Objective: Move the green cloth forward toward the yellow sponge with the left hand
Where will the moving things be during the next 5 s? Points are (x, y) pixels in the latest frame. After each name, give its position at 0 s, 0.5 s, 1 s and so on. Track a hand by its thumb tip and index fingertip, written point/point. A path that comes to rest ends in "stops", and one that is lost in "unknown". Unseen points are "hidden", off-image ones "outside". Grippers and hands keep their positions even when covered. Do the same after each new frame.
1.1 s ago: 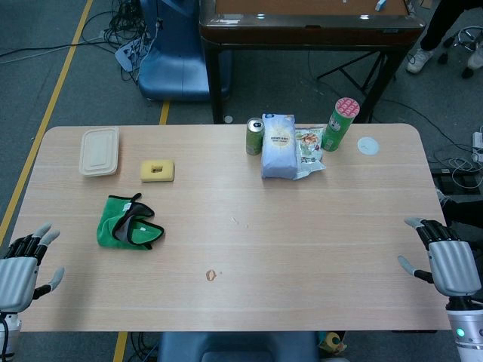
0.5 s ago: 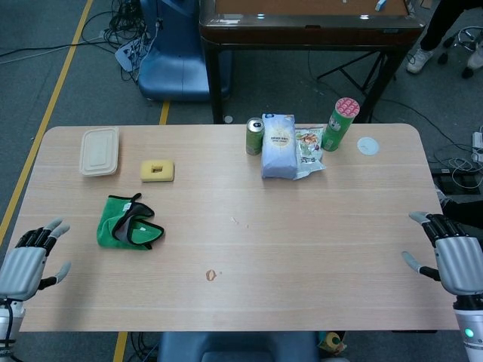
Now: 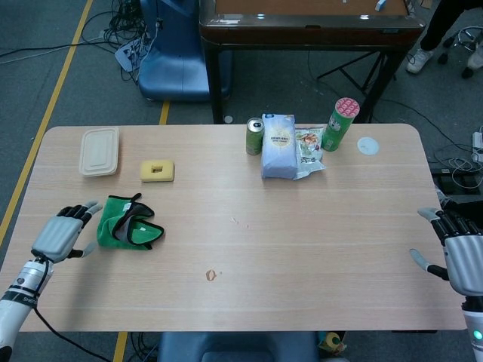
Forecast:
green cloth with black trim: (128, 224) (128, 224) (128, 224) (133, 235) (155, 253) (179, 275) (201, 285) (205, 277) (199, 267) (205, 279) (201, 253)
left robot hand: (94, 244)/(101, 206) (109, 241)/(122, 204) (115, 240)/(131, 203) (128, 238)/(134, 223) (153, 262)/(161, 245) (182, 287)/(189, 270) (206, 296)/(214, 280) (208, 285)/(217, 268) (199, 276)/(207, 258) (205, 288)/(215, 269) (200, 259)/(209, 240)
right robot hand: (411, 250)/(418, 211) (414, 251)/(422, 212) (415, 252)/(423, 213) (418, 252)/(426, 214) (414, 253)/(423, 215) (419, 256)/(427, 218) (422, 259)/(432, 220) (425, 259)/(435, 221) stops

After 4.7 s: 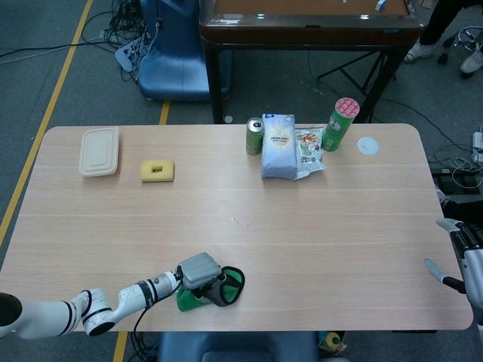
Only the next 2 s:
green cloth with black trim: (211, 288) (195, 229) (167, 194) (169, 201) (169, 201)
left robot hand: (212, 296)/(222, 278) (192, 234)/(200, 215) (163, 199)/(170, 183) (163, 199)/(170, 159) (141, 216)/(143, 173)
right robot hand: (426, 259)/(436, 221) (425, 260)/(435, 222) (424, 260)/(435, 222) (423, 259)/(432, 221) (416, 259)/(423, 222)

